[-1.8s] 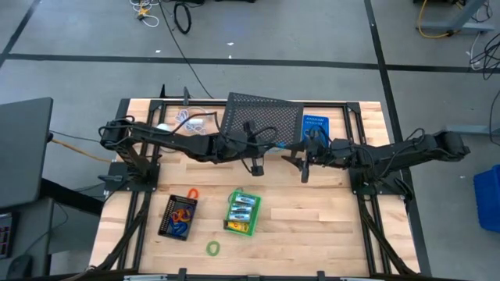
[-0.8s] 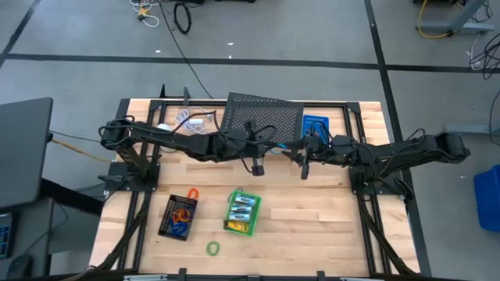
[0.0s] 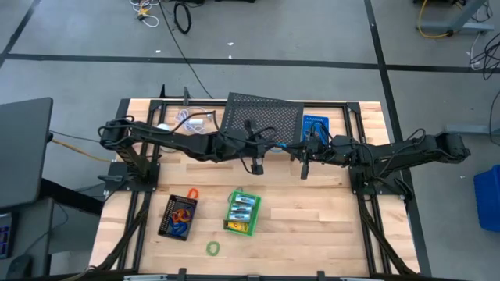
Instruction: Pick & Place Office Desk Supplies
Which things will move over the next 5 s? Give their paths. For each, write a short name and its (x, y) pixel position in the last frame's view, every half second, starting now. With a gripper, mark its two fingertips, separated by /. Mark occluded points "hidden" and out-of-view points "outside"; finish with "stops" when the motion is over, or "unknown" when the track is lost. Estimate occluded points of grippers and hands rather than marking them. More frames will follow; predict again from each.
light blue paper clip: (278, 148) (281, 148) (291, 138) (303, 132) (311, 135) (311, 138) hidden hidden hidden hidden hidden
robot's left gripper: (276, 142)/(276, 144) (268, 130)/(271, 144) (257, 137)/(258, 153) (245, 136)/(246, 151) (243, 136)/(244, 152) (244, 138)/(245, 154) (246, 141)/(246, 156) (244, 151)/(242, 165) (239, 150)/(237, 162) (240, 151)/(239, 156) (239, 153)/(239, 154)
robot's right gripper: (282, 147)/(282, 147) (283, 147)/(283, 147) (288, 139)/(288, 139) (308, 128)/(308, 128) (320, 126)/(320, 126) (318, 132)/(319, 131) (312, 131)/(318, 126) (304, 124)/(310, 118) (300, 132)/(305, 126) (300, 133)/(306, 126) (295, 146)/(298, 139)

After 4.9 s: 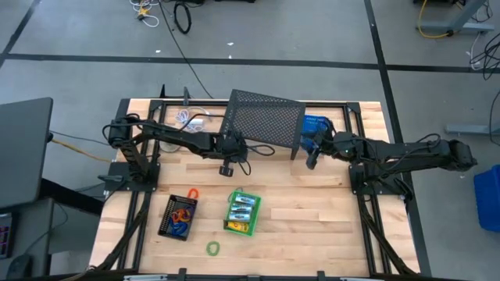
black mesh shelf: (263, 119) (263, 119) (263, 119) (266, 115) (269, 114) (272, 114) (274, 113) (276, 113) stops
blue plastic basket: (315, 133) (315, 133) (315, 133) (316, 133) (317, 132) (319, 132) (321, 131) (323, 131) (326, 131) stops
robot's left gripper: (240, 153)/(240, 153) (243, 157)/(243, 157) (245, 162)/(245, 162) (242, 156)/(242, 156) (237, 143)/(237, 144) (239, 149)/(238, 150) (242, 150)/(239, 158) (246, 146)/(244, 154) (246, 149)/(243, 156) (242, 150)/(239, 158) (240, 153)/(237, 161)
robot's right gripper: (296, 141)/(300, 134) (296, 155)/(297, 154) (292, 152)/(292, 152) (295, 143)/(295, 143) (295, 140)/(295, 140) (292, 143)/(292, 143) (285, 153)/(287, 149) (285, 153)/(287, 148) (285, 155)/(287, 149) (285, 156)/(287, 150) (284, 163)/(285, 158)

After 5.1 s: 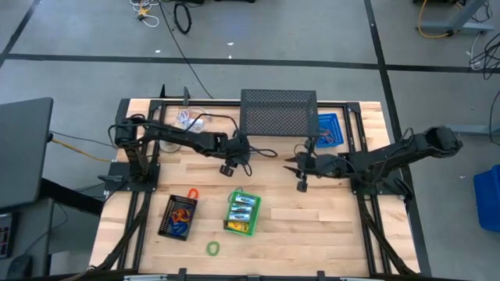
robot's left gripper: (239, 157)/(236, 164) (240, 160)/(237, 167) (242, 147)/(240, 155) (243, 151)/(241, 156) (238, 153)/(238, 153) (233, 155)/(233, 155) (232, 156)/(232, 156) (240, 149)/(238, 156) (242, 152)/(239, 160) (242, 151)/(240, 157) (240, 148)/(240, 149)

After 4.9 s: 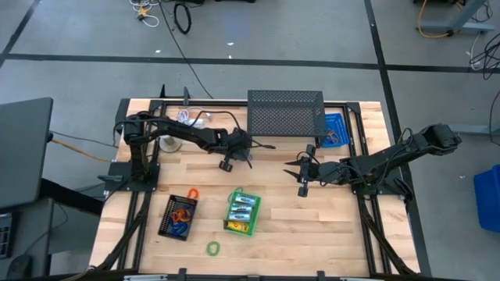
light blue paper clip: (245, 155) hidden hidden hidden (262, 156) (264, 155) (264, 155) (263, 154) (263, 154) (265, 152) (273, 144)
robot's left gripper: (240, 150)/(240, 151) (240, 148)/(240, 148) (240, 148)/(240, 148) (248, 153)/(248, 153) (256, 153)/(256, 153) (256, 153)/(256, 153) (256, 154)/(256, 154) (257, 155)/(257, 155) (260, 152)/(260, 154) (262, 146)/(260, 159) (265, 138)/(265, 153)
robot's right gripper: (283, 170)/(285, 164) (283, 171)/(284, 164) (283, 174)/(284, 167) (280, 173)/(281, 161) (275, 165)/(277, 155) (268, 166)/(271, 155) (266, 158)/(268, 152) (268, 154)/(268, 154) (268, 154)/(268, 154) (268, 155)/(268, 155) (275, 140)/(275, 140)

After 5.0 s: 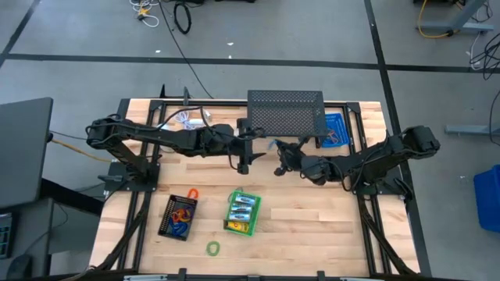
light blue paper clip: (273, 144) (279, 132) (296, 123) (323, 109) (335, 110) (333, 117) (333, 120) (333, 121) stops
robot's left gripper: (265, 138)/(265, 153) (246, 126)/(249, 142) (218, 130)/(221, 145) (216, 135)/(218, 150) stops
robot's right gripper: (275, 140)/(275, 140) (280, 132)/(280, 132) (299, 118)/(299, 118) (331, 108)/(331, 108) (345, 107)/(345, 107) (340, 111)/(340, 111) (341, 112)/(341, 112) (343, 115)/(344, 115) (337, 119)/(342, 117) (336, 111)/(345, 109) (313, 119)/(319, 112)

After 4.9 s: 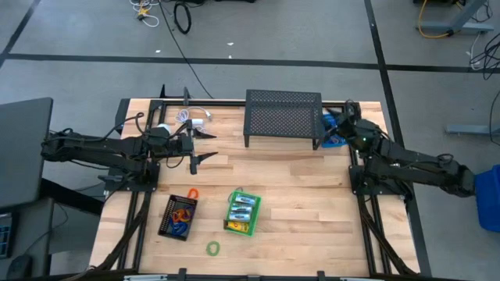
robot's left gripper: (217, 137)/(218, 153) (216, 146)/(217, 161) (210, 167)/(210, 181) (198, 177)/(199, 190) (194, 176)/(195, 188) (196, 179)/(195, 191) (193, 193)/(192, 204) (195, 184)/(194, 195) (195, 185)/(194, 196) (195, 190)/(195, 193) (200, 185)/(200, 186)
robot's right gripper: (319, 114)/(326, 109) (302, 146)/(304, 136) (299, 159)/(300, 149) (300, 164)/(301, 154) (302, 168)/(302, 158) stops

